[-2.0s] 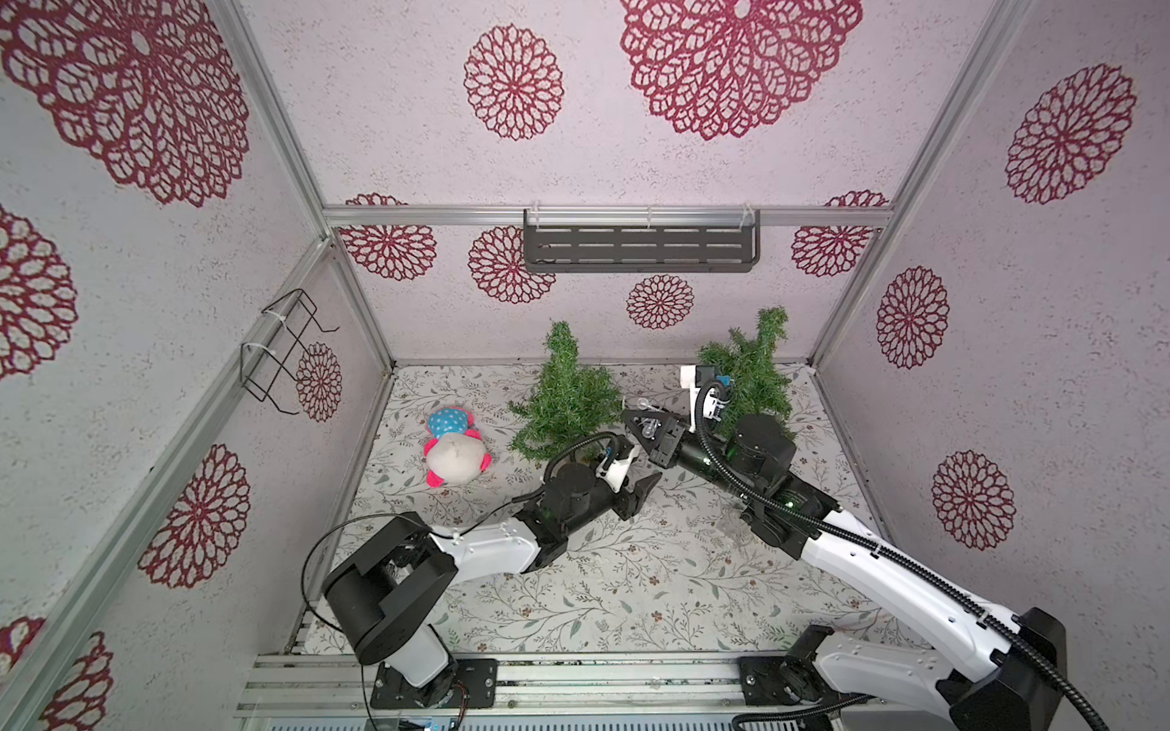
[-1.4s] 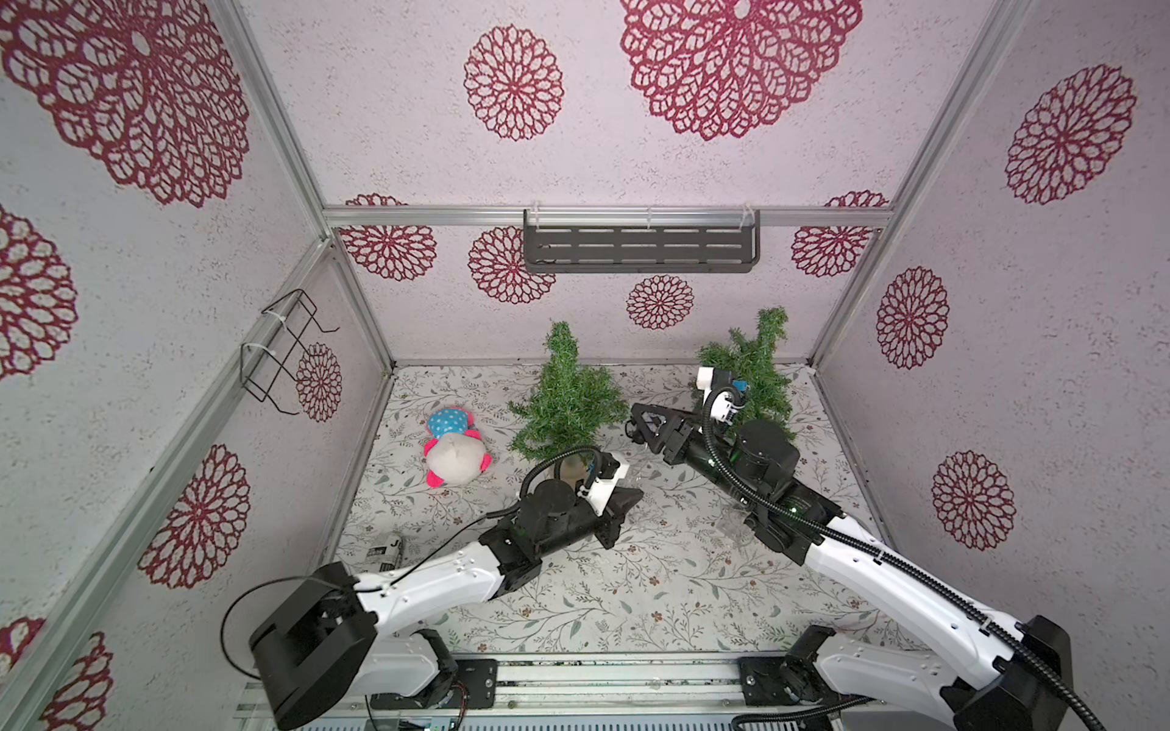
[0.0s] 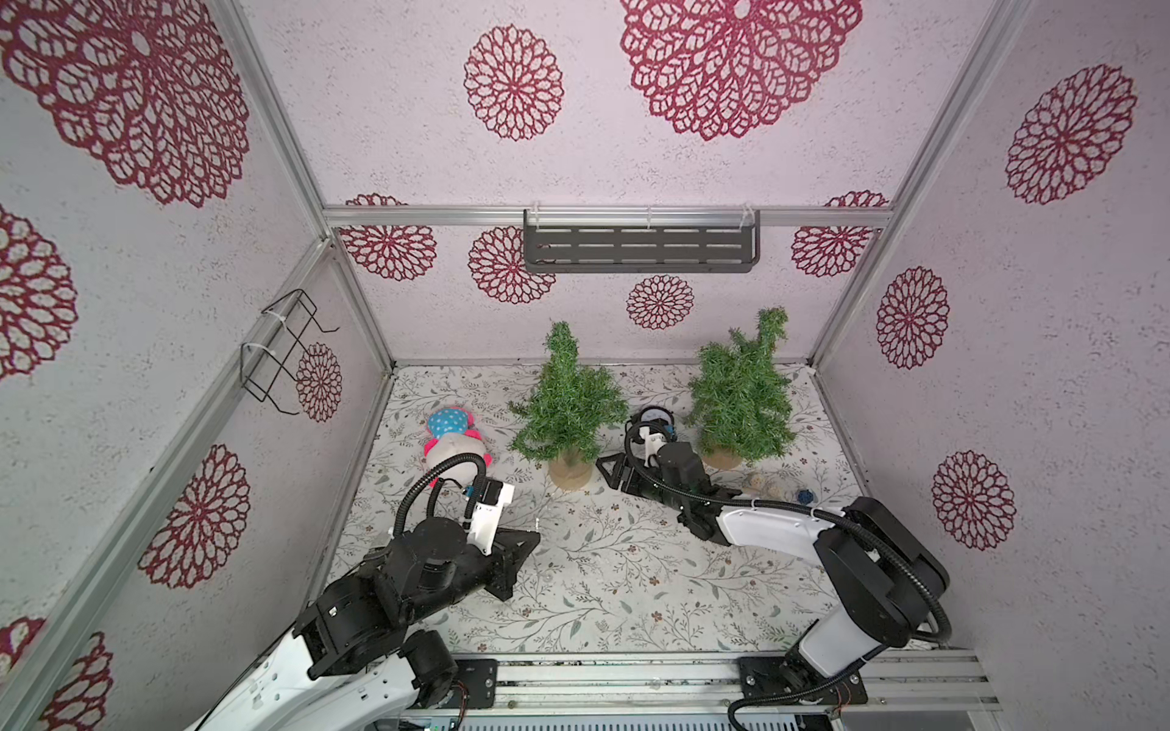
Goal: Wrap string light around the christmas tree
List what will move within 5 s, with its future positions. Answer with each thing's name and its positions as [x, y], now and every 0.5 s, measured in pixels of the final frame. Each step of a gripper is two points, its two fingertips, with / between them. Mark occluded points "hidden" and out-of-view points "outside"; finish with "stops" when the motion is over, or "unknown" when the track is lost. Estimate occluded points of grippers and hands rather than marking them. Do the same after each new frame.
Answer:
thin wire string light: [574, 499] [569, 504] [569, 508] [590, 511] [563, 494] [541, 485] [538, 484] [537, 475] [532, 457] [532, 439] [531, 428]
robot's left gripper: [539, 537]/[540, 537] [542, 542]/[544, 542] [553, 542]/[554, 543] [591, 548]/[592, 549] [500, 506]/[502, 507] [427, 481]/[429, 481] [404, 458]/[406, 458] [428, 439]/[430, 439] [423, 380]/[425, 379] [434, 348]/[436, 348] [437, 339]/[439, 339]
robot's right gripper: [597, 462]/[620, 470] [585, 482]/[602, 490] [574, 475]/[577, 477] [602, 475]/[603, 476] [653, 461]/[654, 462] [649, 442]/[650, 442] [642, 429]/[644, 430] [634, 430]/[635, 431] [629, 443]/[630, 444] stops

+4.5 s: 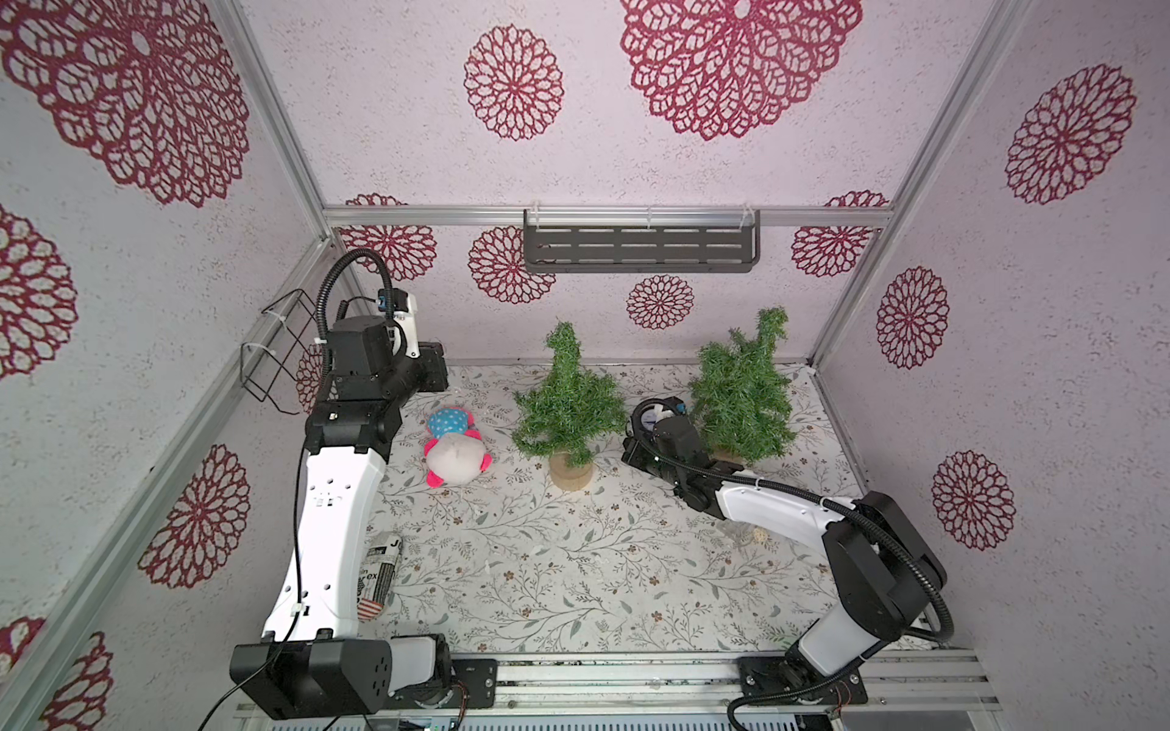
thin wire string light: [532, 439] [531, 428] [531, 417] [530, 406] [542, 390] [559, 380] [566, 380] stops
robot's left gripper: [434, 348]/[436, 348] [437, 339]/[439, 339] [447, 309]/[448, 309] [465, 269]/[466, 269] [514, 259]/[515, 260] [568, 259]/[569, 260] [579, 260]/[580, 261] [590, 261]/[591, 262] [602, 280]/[603, 281] [595, 286]/[596, 287] [591, 281]/[591, 282]
robot's right gripper: [626, 441]/[627, 442] [624, 443]/[625, 443] [618, 443]/[621, 445] [615, 439]/[632, 445] [632, 370]/[651, 372] [596, 337]/[616, 331] [601, 340]/[616, 333] [575, 342]/[595, 327] [572, 316]/[583, 310] [628, 311]/[630, 311] [618, 315]/[630, 310]

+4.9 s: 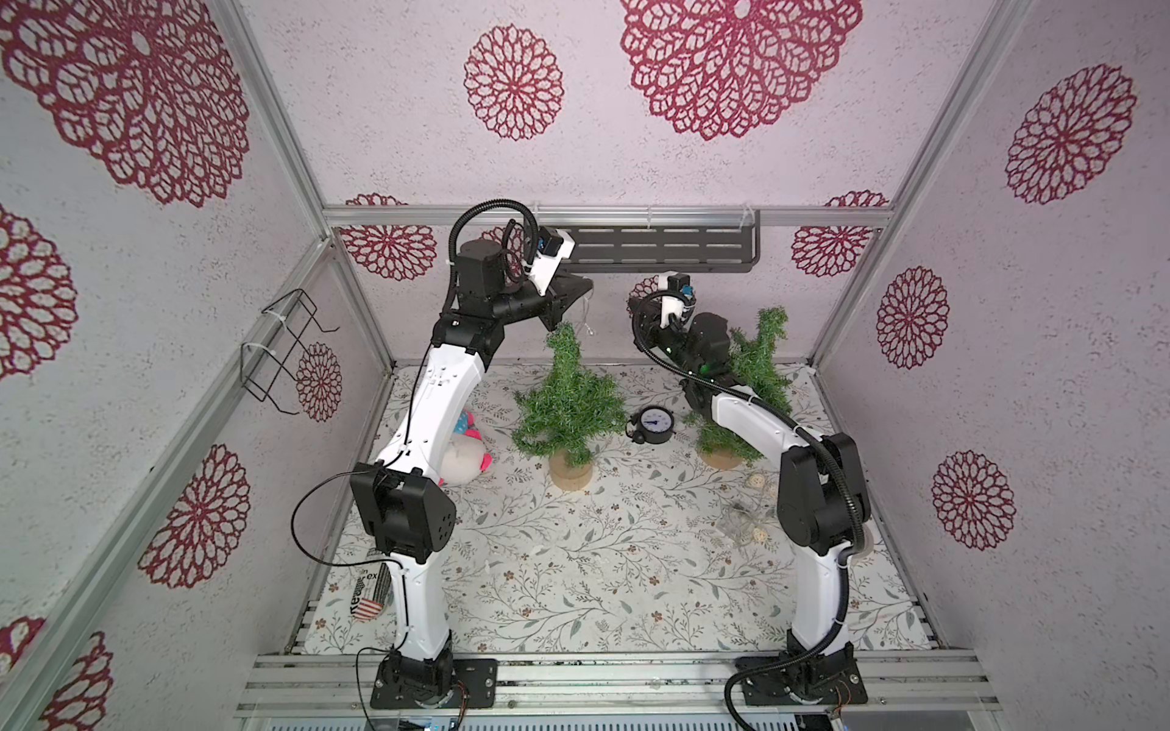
thin wire string light: [570, 386] [570, 386] [574, 389] [582, 383] [587, 373] [588, 366] [593, 375] [584, 397] [578, 414] [577, 422] [576, 427]
robot's left gripper: [590, 283]/[591, 284] [600, 277]/[600, 278] [611, 288]/[612, 289] [598, 289]/[605, 299] [554, 285]/[576, 304] [506, 302]/[534, 313] [482, 344]/[512, 349] [482, 405]/[513, 409] [502, 460]/[531, 462] [534, 481]/[566, 477] [546, 491]/[573, 485]
robot's right gripper: [631, 300]/[634, 299] [583, 346]/[609, 325] [584, 327]/[598, 318] [619, 309]/[620, 308] [650, 266]/[652, 265] [643, 256]/[645, 255] [669, 279]/[671, 279] [614, 326]/[615, 325] [589, 455]/[590, 454] [573, 513]/[574, 512] [554, 531]/[555, 529]

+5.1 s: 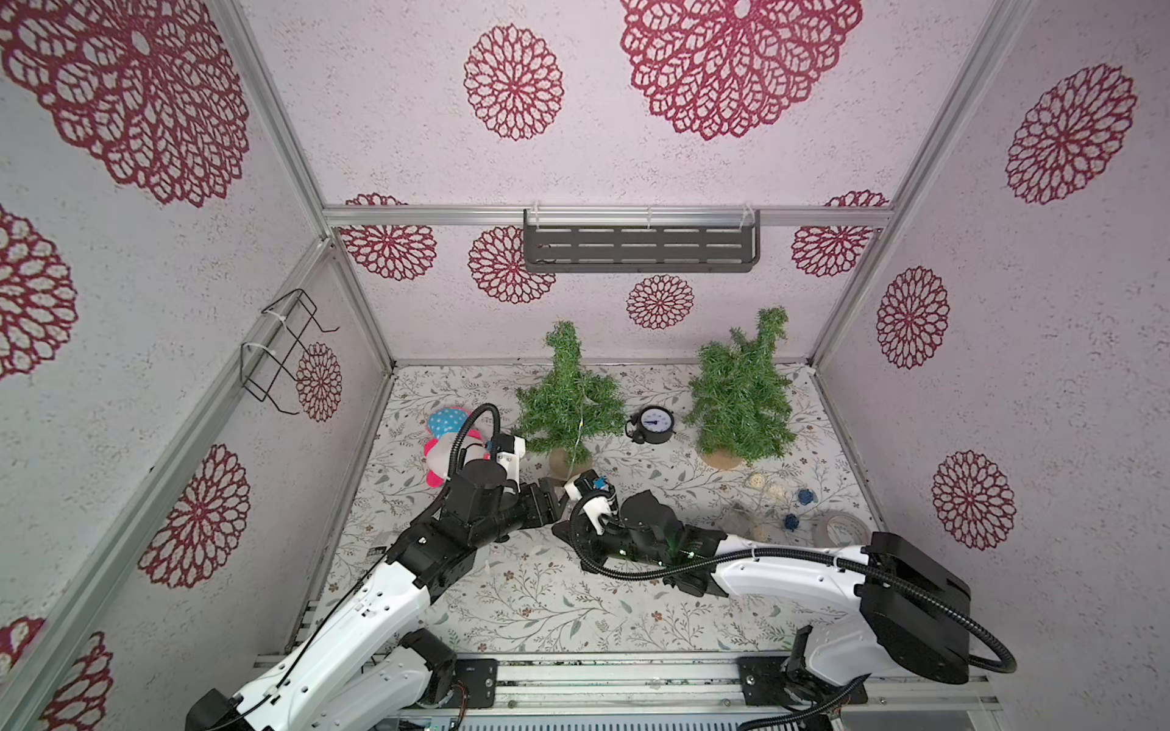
thin wire string light: [576, 428] [574, 431] [574, 431] [573, 427] [566, 419] [553, 417] [547, 417] [540, 418] [540, 417] [546, 412] [553, 406]
robot's left gripper: [545, 494]/[572, 488] [558, 511]/[577, 503] [563, 500]/[564, 500] [526, 492]/[527, 492] [501, 455]/[503, 454] [486, 433]/[488, 433] [485, 417]/[486, 417] [468, 412]/[470, 412] [485, 360]/[486, 361] [526, 314]/[527, 315] [549, 322]/[550, 323]
robot's right gripper: [553, 531]/[554, 529] [545, 534]/[546, 532] [544, 529]/[546, 527] [570, 482]/[590, 469] [587, 376]/[620, 362] [550, 370]/[581, 353] [535, 372]/[563, 351] [537, 371]/[542, 365] [546, 389]/[548, 382] [549, 393]/[552, 385] [588, 394]/[599, 371]

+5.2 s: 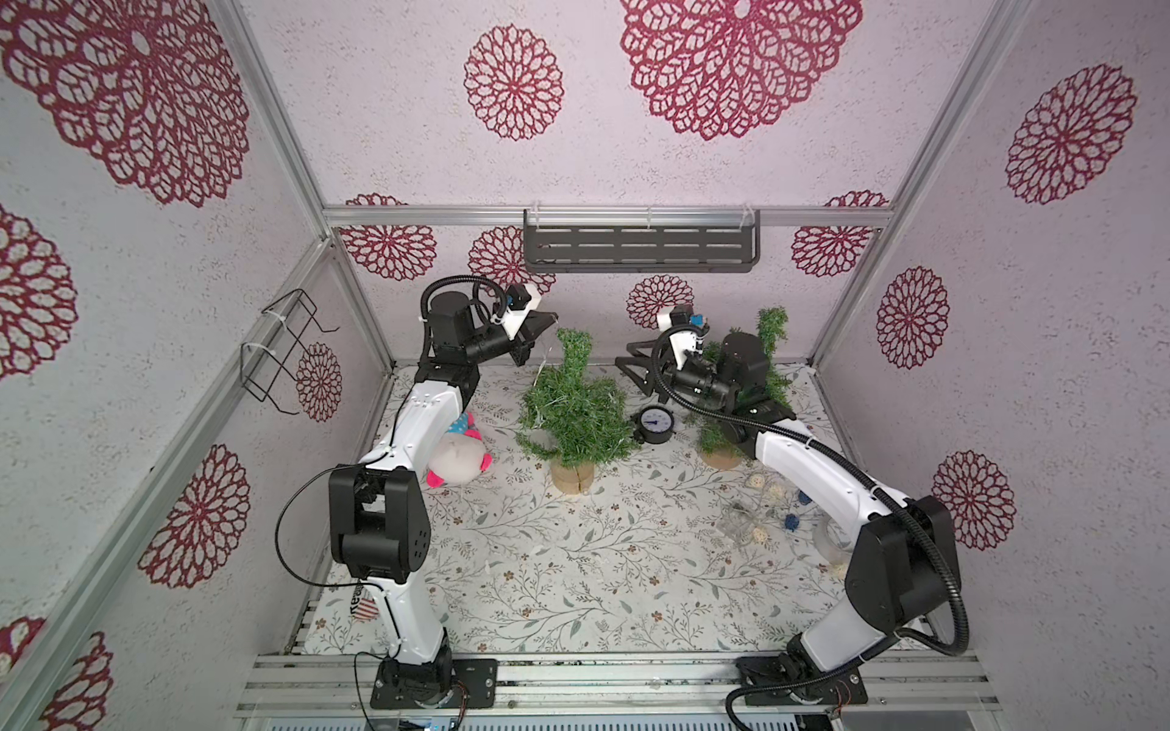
small christmas tree: [574, 415] [574, 415] [574, 415] [574, 415] [574, 415] [574, 415] [574, 415] [574, 415] [574, 415] [570, 414] [549, 412]
robot's left gripper: [555, 316]/[556, 317] [575, 312]/[575, 313] [588, 312]/[589, 313] [594, 314]/[594, 315] [591, 321]/[595, 329] [572, 317]/[585, 340] [543, 321]/[562, 342] [511, 327]/[537, 341] [507, 357]/[544, 367] [545, 360]/[584, 375] [557, 363]/[584, 376]
robot's right gripper: [616, 361]/[627, 347] [600, 347]/[616, 334] [573, 342]/[590, 326] [572, 336]/[577, 333] [603, 331]/[605, 330] [640, 326]/[642, 325] [625, 405]/[627, 403] [606, 460]/[613, 455] [643, 463]/[670, 455] [615, 428]/[636, 429] [588, 419]/[603, 421]

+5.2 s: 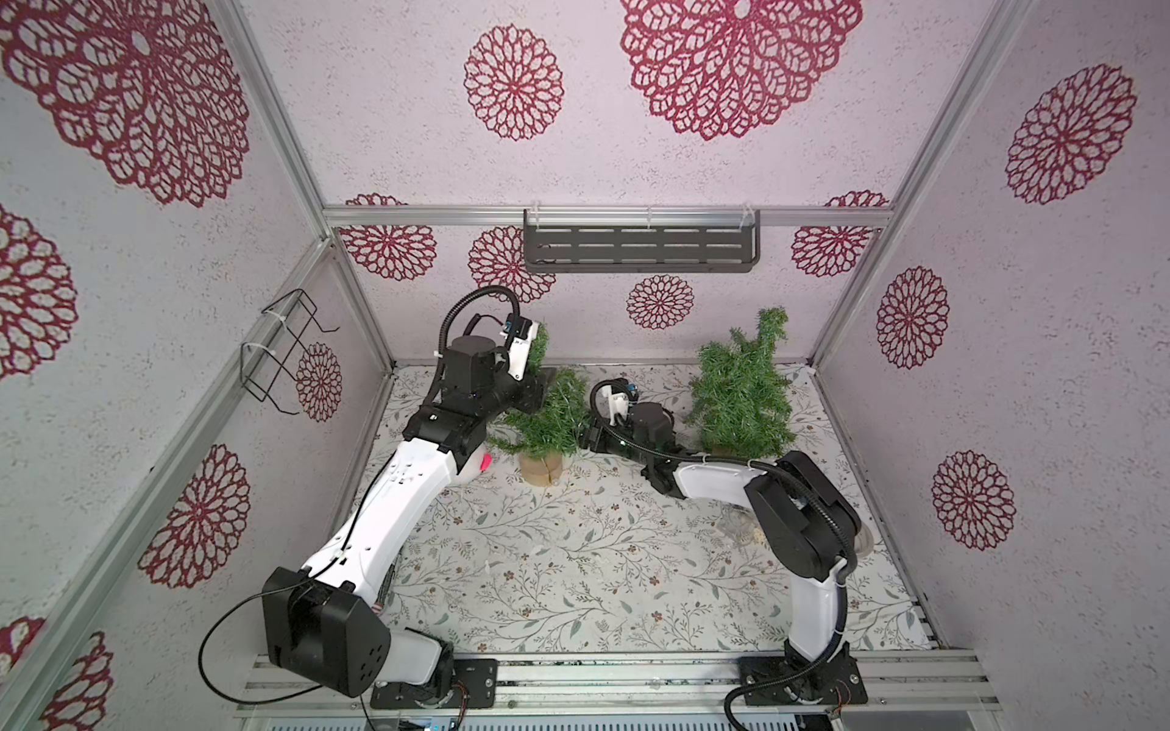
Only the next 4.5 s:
small christmas tree: [541, 411] [519, 411] stops
bushy christmas tree: [742, 395] [742, 395] [742, 395] [742, 395] [742, 395] [739, 412] [691, 440] [683, 445] stops
thin wire string light: [541, 409] [517, 409] stops
robot's left gripper: [529, 362]/[555, 372] [478, 375]/[523, 387] [461, 413]/[506, 418] [560, 422]/[603, 434] [615, 420]/[654, 433] [603, 437]/[641, 450] [600, 447]/[637, 460] [586, 451]/[630, 467] [574, 443]/[619, 454] [595, 451]/[637, 469]
robot's right gripper: [562, 423]/[576, 425] [555, 420]/[573, 423] [601, 415]/[624, 412] [727, 395]/[771, 400] [745, 348]/[786, 353] [749, 357]/[757, 357] [694, 387]/[702, 385] [682, 406]/[717, 395] [726, 476]/[758, 483] [756, 500]/[784, 523]

